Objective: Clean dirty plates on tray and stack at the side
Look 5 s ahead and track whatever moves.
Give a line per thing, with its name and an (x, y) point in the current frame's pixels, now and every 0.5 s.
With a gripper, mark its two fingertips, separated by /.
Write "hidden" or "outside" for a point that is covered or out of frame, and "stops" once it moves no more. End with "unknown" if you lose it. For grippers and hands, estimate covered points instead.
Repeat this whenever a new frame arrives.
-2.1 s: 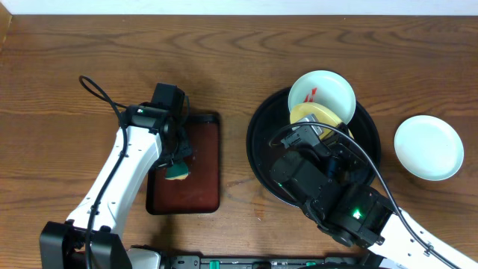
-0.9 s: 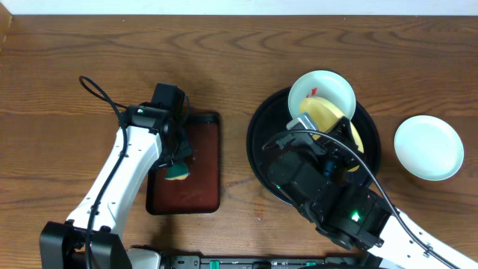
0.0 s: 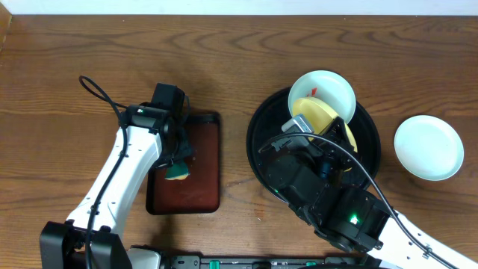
yellow plate: (325, 133) (320, 132) (347, 123) (410, 140) (434, 147) stops
pale green plate: (322, 102) (322, 102) (322, 102) (322, 102) (322, 102) (322, 102) (321, 105) (321, 133) (315, 149) stops
green and yellow sponge: (177, 160) (177, 160) (177, 161) (178, 161) (178, 161) (178, 161) (178, 161) (178, 161) (181, 161) (184, 160) (187, 159)
robot's left gripper: (169, 158)/(171, 158) (169, 159)/(171, 158) (169, 159)/(171, 159) (169, 160)/(171, 159) (171, 160)/(173, 159) (171, 160)/(173, 159) (171, 160)/(173, 159) (171, 160)/(173, 159) (177, 161)/(179, 160) (181, 158)/(183, 158) (183, 155)/(185, 154)
robot's right gripper: (339, 120)/(339, 120) (338, 123)/(338, 123) (394, 122)/(394, 122) (464, 162)/(464, 162) (442, 142)/(449, 153) (344, 115)/(363, 116) (348, 117)/(349, 117) (360, 139)/(360, 139) (340, 151)/(352, 154) (343, 153)/(354, 155) (346, 156)/(346, 156)

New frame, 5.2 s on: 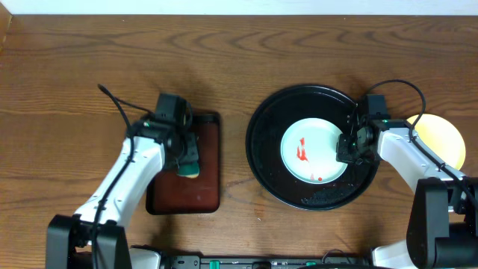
pale green plate: (314, 150) (314, 150) (314, 150) (314, 150) (314, 150) (307, 152) (305, 152) (304, 151) stops
green and yellow sponge: (188, 158) (189, 167) (188, 161) (190, 170) (192, 145) (251, 127) (284, 147) (296, 157) (284, 148) (292, 150) (305, 158)
rectangular black water tray: (183, 164) (183, 165) (182, 168) (182, 169) (182, 173) stops
robot's left gripper: (184, 157)/(186, 156) (186, 168)/(187, 168) (183, 160)/(185, 160) (185, 171)/(186, 170) (188, 146)/(190, 145) (251, 125)/(253, 125) (290, 148)/(292, 148) (300, 163)/(302, 162) (270, 145)/(272, 145) (298, 149)/(300, 149) (301, 159)/(304, 160)
robot's right gripper: (346, 156)/(346, 156) (346, 157)/(346, 157) (346, 157)/(346, 157) (346, 157)/(346, 157) (346, 157)/(346, 157) (337, 153)/(337, 153) (336, 154)/(336, 154) (334, 155)/(334, 155) stops

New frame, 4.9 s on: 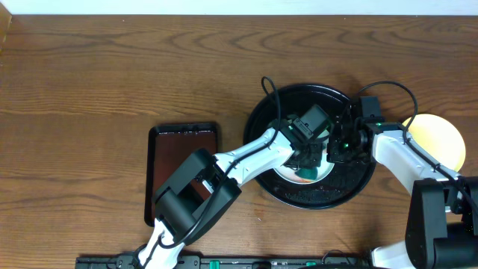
green and yellow sponge: (308, 160) (284, 147) (290, 151) (297, 154) (300, 147) (293, 140) (261, 145) (210, 150) (189, 154) (187, 159) (187, 165)
robot's left gripper: (306, 161)/(309, 161) (270, 145)/(272, 145) (302, 148)/(306, 148) (308, 162)/(312, 162) (276, 147)/(279, 147) (264, 140)/(266, 141) (247, 140)/(250, 141) (183, 143)/(186, 143) (182, 158)/(184, 157) stops
robot's right gripper: (333, 157)/(333, 157) (331, 158)/(331, 158) (331, 157)/(331, 157) (333, 157)/(333, 157) (331, 159)/(331, 159) (329, 158)/(329, 158) (329, 158)/(329, 158) (335, 144)/(335, 144) (345, 134)/(345, 134) (328, 138)/(328, 138) (335, 137)/(335, 137)

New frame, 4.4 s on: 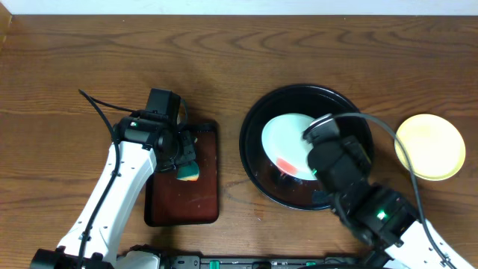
pale green plate: (298, 146) (295, 151) (293, 155) (290, 159) (289, 148) (287, 146) (287, 149) (288, 152) (274, 151) (266, 149) (265, 149)
green and yellow sponge: (187, 158) (187, 164) (187, 170) (187, 176) (207, 142) (248, 139) (285, 153) (294, 161) (273, 160) (261, 159) (261, 159)
round black tray: (306, 146) (306, 146) (306, 146) (306, 146) (306, 146) (307, 146) (307, 146) (308, 146) (300, 149) (295, 150) (294, 150)
robot's left gripper: (182, 159)/(185, 158) (182, 159)/(185, 158) (180, 157)/(182, 156) (181, 176)/(184, 175) (188, 144)/(190, 144) (259, 127)/(261, 127) (287, 153)/(289, 153) (292, 165)/(294, 165) (267, 163)/(269, 163) (252, 158)/(254, 158) (254, 158)/(256, 158)
robot's right gripper: (333, 136)/(333, 136) (332, 136)/(332, 136) (332, 146)/(332, 146) (324, 158)/(324, 158) (321, 145)/(321, 145) (319, 147)/(319, 147) (320, 149)/(320, 149) (321, 151)/(321, 151) (321, 152)/(321, 152) (314, 145)/(315, 145) (296, 149)/(300, 149)

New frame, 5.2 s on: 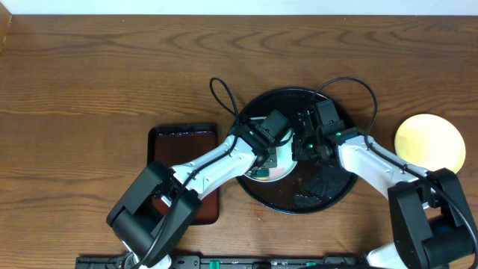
pale green plate: (265, 149) (270, 149) (281, 153) (287, 147) (293, 140) (297, 136) (298, 132) (301, 130) (304, 135) (305, 132) (306, 132)
green and yellow sponge: (262, 159) (264, 146) (238, 143) (218, 150) (199, 157) (188, 160) stops
robot's left gripper: (256, 159)/(258, 159) (241, 147)/(243, 147) (232, 132)/(234, 132) (181, 157)/(183, 156) stops
robot's right gripper: (298, 150)/(298, 150) (304, 152)/(304, 152) (316, 149)/(316, 149) (337, 122)/(337, 122) (325, 116)/(325, 116) (320, 117)/(320, 117) (320, 117)/(320, 117) (317, 115)/(317, 115) stops

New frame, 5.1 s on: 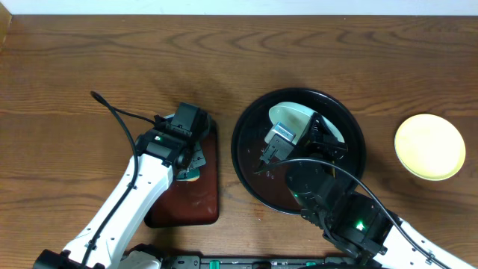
pale green plate: (306, 132) (311, 133) (313, 138) (341, 134) (410, 127) (428, 140) (431, 146) stops
green and yellow sponge: (189, 160) (189, 160) (189, 161) (189, 161) (190, 161) (190, 162) (190, 165) (189, 170) stops
robot's left gripper: (180, 159)/(183, 159) (180, 159)/(183, 159) (180, 160)/(183, 159) (180, 160)/(182, 159) (182, 161)/(184, 160) (182, 161)/(184, 160) (182, 161)/(187, 160) (172, 164)/(195, 161) (147, 178)/(181, 173) (142, 183)/(176, 178) (142, 183)/(176, 178)
robot's right gripper: (317, 116)/(317, 116) (325, 120)/(325, 120) (333, 123)/(333, 123) (367, 121)/(367, 121) (448, 148)/(448, 148) (451, 148)/(466, 173) (397, 105)/(429, 122) (336, 144)/(371, 142) (302, 182)/(331, 158) (302, 183)/(331, 158) (327, 173)/(366, 147)

